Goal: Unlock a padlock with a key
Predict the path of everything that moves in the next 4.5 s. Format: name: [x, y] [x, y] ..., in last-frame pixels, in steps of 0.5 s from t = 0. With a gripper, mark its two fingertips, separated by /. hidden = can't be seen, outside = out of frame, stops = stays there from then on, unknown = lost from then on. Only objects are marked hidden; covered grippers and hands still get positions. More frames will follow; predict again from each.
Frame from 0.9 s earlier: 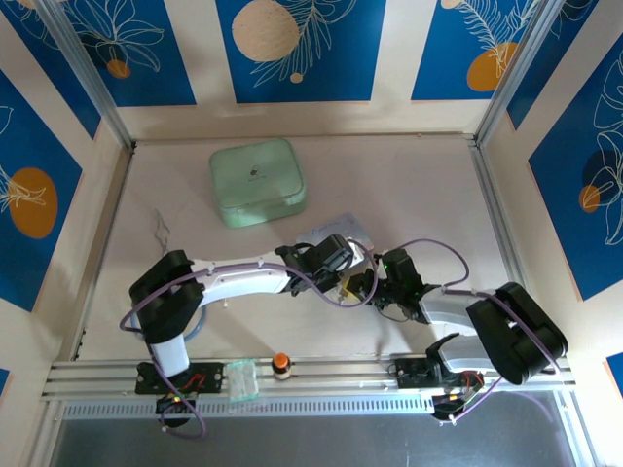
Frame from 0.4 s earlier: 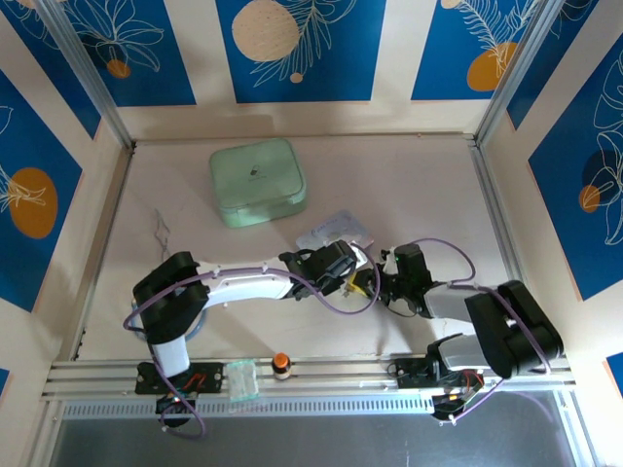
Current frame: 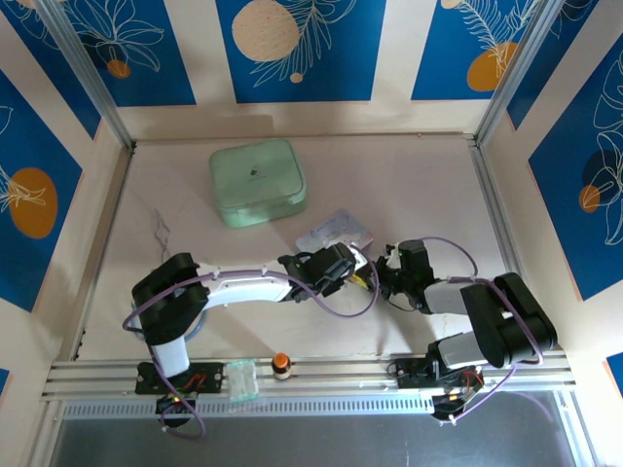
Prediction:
lavender cartoon tin box: [334, 241] [333, 242] [322, 239] [316, 238] stops
small brass padlock: [352, 277] [359, 274] [363, 281] [370, 285] stops
small metal key: [347, 286] [354, 282] [359, 293] [370, 298] [376, 299] stops
left gripper: [315, 254]/[350, 273] [313, 256]/[350, 273] [302, 249]/[344, 269] [291, 242]/[332, 267] [278, 238]/[317, 264] [230, 225]/[275, 243] [170, 229]/[219, 234] [156, 231]/[204, 232] [167, 224]/[215, 227] [168, 223]/[216, 225]
right gripper: [352, 275]/[352, 281] [360, 271]/[359, 277] [362, 281]/[365, 286] [368, 286]/[376, 291] [372, 286]/[393, 290] [379, 253]/[420, 254] [406, 245]/[454, 249] [406, 225]/[454, 233] [395, 221]/[443, 228] [395, 221]/[443, 228]

